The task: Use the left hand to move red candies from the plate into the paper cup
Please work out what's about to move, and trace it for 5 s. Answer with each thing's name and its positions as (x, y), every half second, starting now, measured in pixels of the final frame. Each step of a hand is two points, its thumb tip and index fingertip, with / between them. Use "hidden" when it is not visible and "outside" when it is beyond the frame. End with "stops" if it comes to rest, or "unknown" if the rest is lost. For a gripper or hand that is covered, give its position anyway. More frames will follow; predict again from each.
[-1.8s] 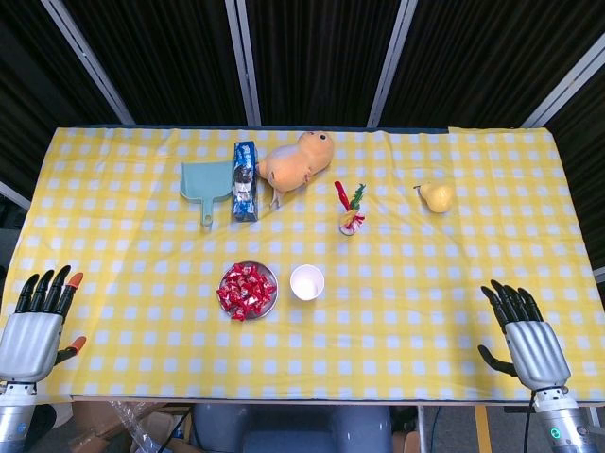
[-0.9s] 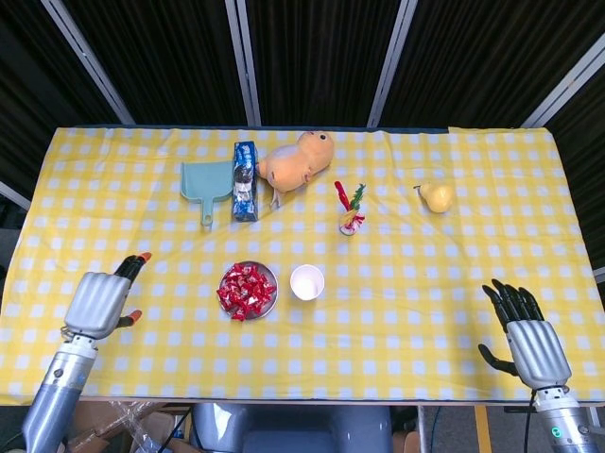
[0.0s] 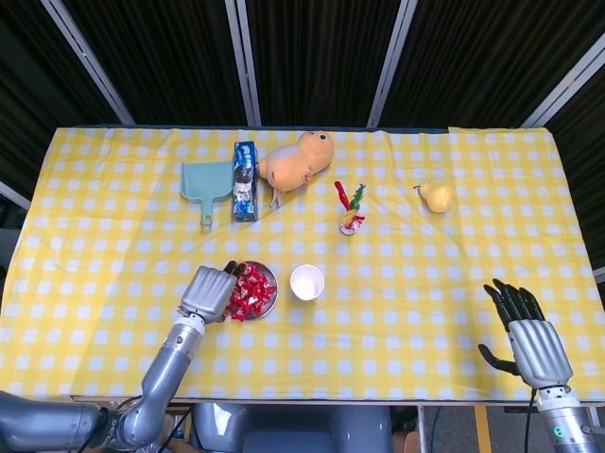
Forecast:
red wrapped candy: (248, 286) (251, 288) (251, 288) (253, 277) (277, 272) hidden hidden (306, 287) stops
red wrapped candy: (267, 290) (268, 292) (269, 296) (269, 296) hidden (269, 296) (269, 296) hidden (269, 296) (271, 297) (276, 298)
left robot hand: (225, 314)/(244, 266) (240, 304)/(254, 272) (246, 296)/(253, 279) (250, 282)/(257, 263) (274, 277)/(284, 255) (300, 279)/(312, 257) (312, 285)/(327, 257) (304, 290)/(324, 249) (248, 300)/(266, 263) (248, 302)/(261, 273) (247, 303)/(257, 280)

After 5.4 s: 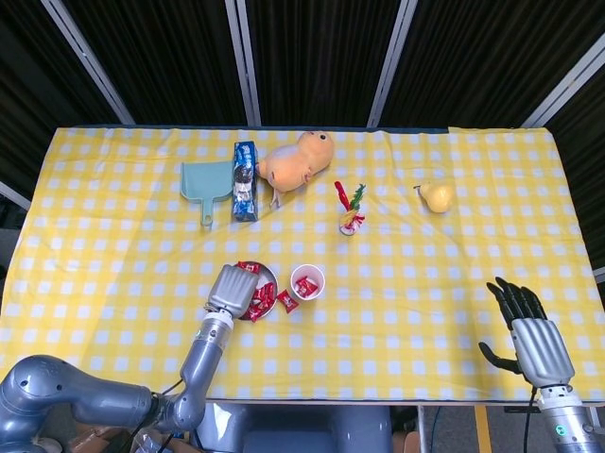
red wrapped candy: hidden (254, 273) hidden hidden (286, 323) stops
red wrapped candy: hidden hidden (234, 280) (234, 280) (234, 280) (234, 280) (234, 280) (234, 280) (238, 282) (247, 284) (256, 286)
red wrapped candy: (268, 292) (268, 292) hidden hidden (268, 292) hidden (268, 292) (268, 292) (268, 292) (268, 286) (267, 278)
left robot hand: (246, 299)/(255, 280) (249, 279)/(258, 263) (286, 277)/(299, 258) (313, 283)/(324, 262) (308, 290)/(325, 257) (275, 293)/(296, 249) (220, 299)/(237, 249) (203, 308)/(216, 263) (220, 308)/(234, 266) (237, 304)/(249, 270) (248, 299)/(258, 279)

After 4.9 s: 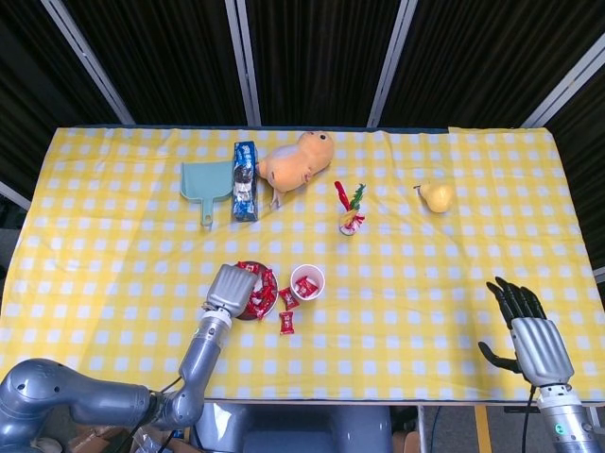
red wrapped candy: (255, 286) (256, 281) (265, 272) (291, 271) (307, 278) (313, 284) stops
red wrapped candy: (252, 309) (251, 309) (251, 309) hidden hidden (251, 309) hidden (251, 309) (252, 309) hidden (254, 288)
red wrapped candy: (268, 279) (266, 277) (266, 277) hidden hidden (263, 276) hidden (265, 278) (266, 280) (264, 291) (262, 290)
left robot hand: (248, 301)/(258, 277) (247, 290)/(255, 273) (258, 277)/(267, 256) (285, 273)/(295, 252) (302, 277)/(313, 254) (309, 282)/(323, 255) (286, 282)/(306, 242) (251, 298)/(264, 264) (250, 305)/(262, 277) (253, 305)/(266, 284) (252, 297)/(263, 278)

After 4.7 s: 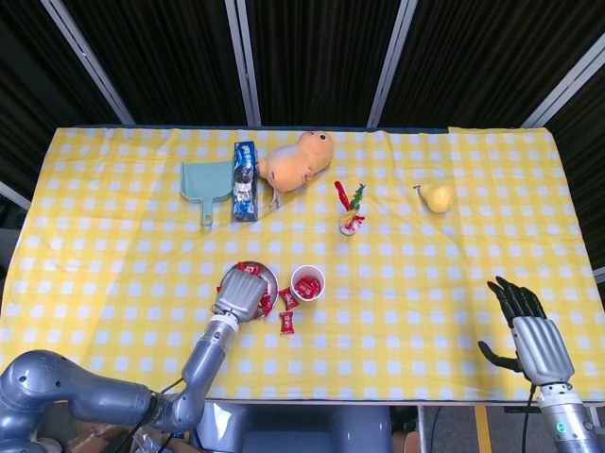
red wrapped candy: hidden (254, 288) (272, 264) hidden (313, 283) stops
red wrapped candy: (262, 295) (262, 286) hidden (260, 283) (260, 283) hidden (260, 283) (261, 285) hidden hidden hidden
left robot hand: (253, 304)/(265, 287) (251, 292)/(262, 273) (269, 270)/(280, 252) (303, 279)/(314, 261) (315, 285)/(329, 260) (303, 284)/(321, 250) (266, 290)/(282, 252) (249, 299)/(262, 266) (254, 303)/(267, 276) (256, 302)/(269, 279) (255, 299)/(267, 281)

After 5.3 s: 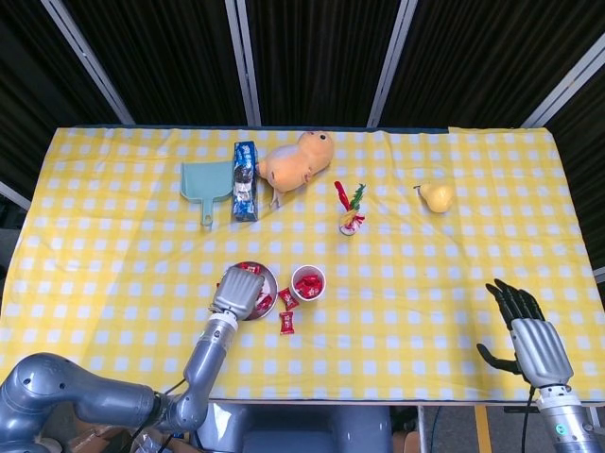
red wrapped candy: (286, 323) (286, 323) (286, 323) (286, 323) (286, 323) (286, 323) hidden hidden hidden hidden (307, 310)
red wrapped candy: hidden (258, 275) (299, 277) (315, 283) stops
left robot hand: (252, 297)/(264, 280) (252, 278)/(264, 258) (293, 278)/(305, 256) (303, 288)/(318, 258) (290, 300)/(312, 257) (284, 326)/(303, 298) (289, 333)/(308, 313) (292, 330)/(310, 311) (292, 327)/(307, 311) (298, 321)/(311, 306) (309, 314)/(322, 297)

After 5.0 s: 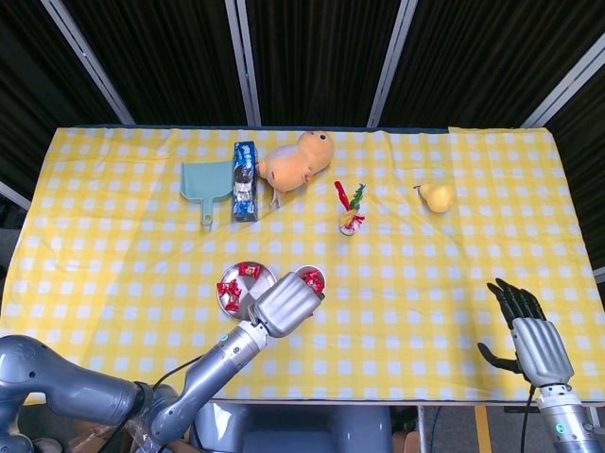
red wrapped candy: hidden hidden hidden (288, 299) (288, 299) (288, 299) (289, 302) (293, 314) stops
red wrapped candy: (307, 310) hidden hidden (304, 280) stops
left robot hand: (309, 314)/(322, 297) (309, 288)/(323, 268) (312, 291)/(331, 260) (266, 295)/(281, 257) (249, 303)/(262, 270) (268, 305)/(282, 275) (277, 310)/(290, 284) (280, 315)/(291, 294) (277, 313)/(290, 292) (279, 314)/(291, 294) (283, 317)/(294, 297)

